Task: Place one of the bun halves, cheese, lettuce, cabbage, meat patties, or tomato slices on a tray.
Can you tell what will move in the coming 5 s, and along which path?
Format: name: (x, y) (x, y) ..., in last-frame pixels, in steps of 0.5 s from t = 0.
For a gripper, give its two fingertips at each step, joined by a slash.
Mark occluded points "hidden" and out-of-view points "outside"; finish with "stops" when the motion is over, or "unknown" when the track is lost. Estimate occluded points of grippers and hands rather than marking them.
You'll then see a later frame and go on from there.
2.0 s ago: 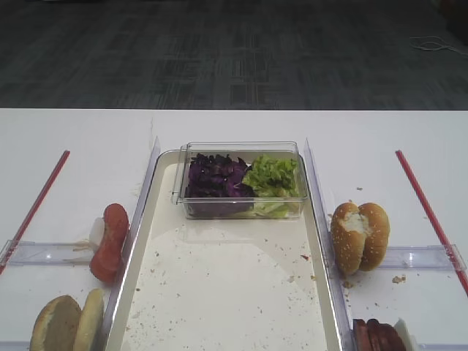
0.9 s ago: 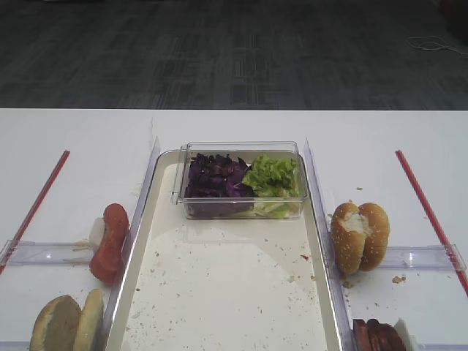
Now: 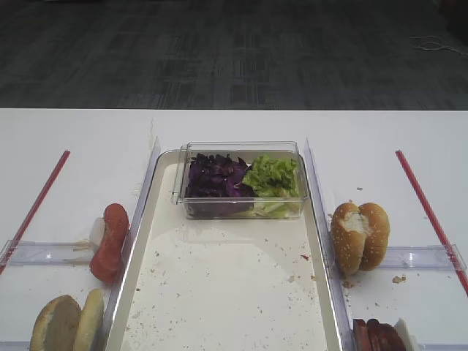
plain pale bun half: (88, 324) (88, 324) (88, 324) (88, 324) (88, 324) (88, 324) (88, 324) (86, 326) (80, 329) (78, 331) (78, 322)
robot's left gripper: outside outside outside outside (18, 326)/(76, 330) (76, 325)/(132, 327) (78, 331)/(130, 336) (71, 324)/(105, 328) (81, 326)/(93, 328) (83, 328)/(91, 329) (86, 309)/(93, 310)

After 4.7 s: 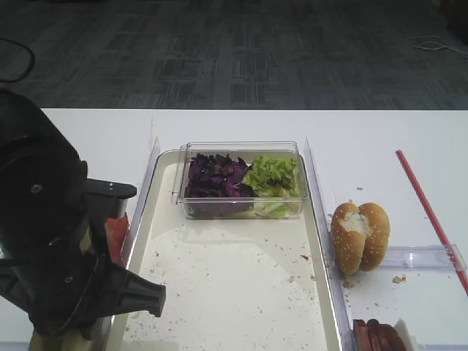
plain pale bun half: (78, 331) (79, 317) (86, 298) (97, 268) (136, 248) (199, 240) (207, 260) (210, 271) (214, 283) (220, 295) (220, 295)
robot's left gripper: (85, 331)/(93, 332) (82, 294)/(90, 295) (91, 280)/(99, 280) (105, 238)/(112, 238) (166, 234)/(172, 235) (202, 225)/(208, 224) (210, 257)/(215, 256) (209, 260)/(214, 260) (205, 261)/(216, 260) (178, 263)/(222, 262) (180, 245)/(224, 244)

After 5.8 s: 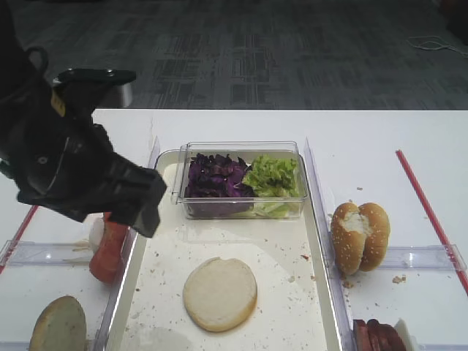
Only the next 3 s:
robot's left gripper: (102, 218)/(153, 226) (44, 211)/(97, 220) outside outside outside outside outside

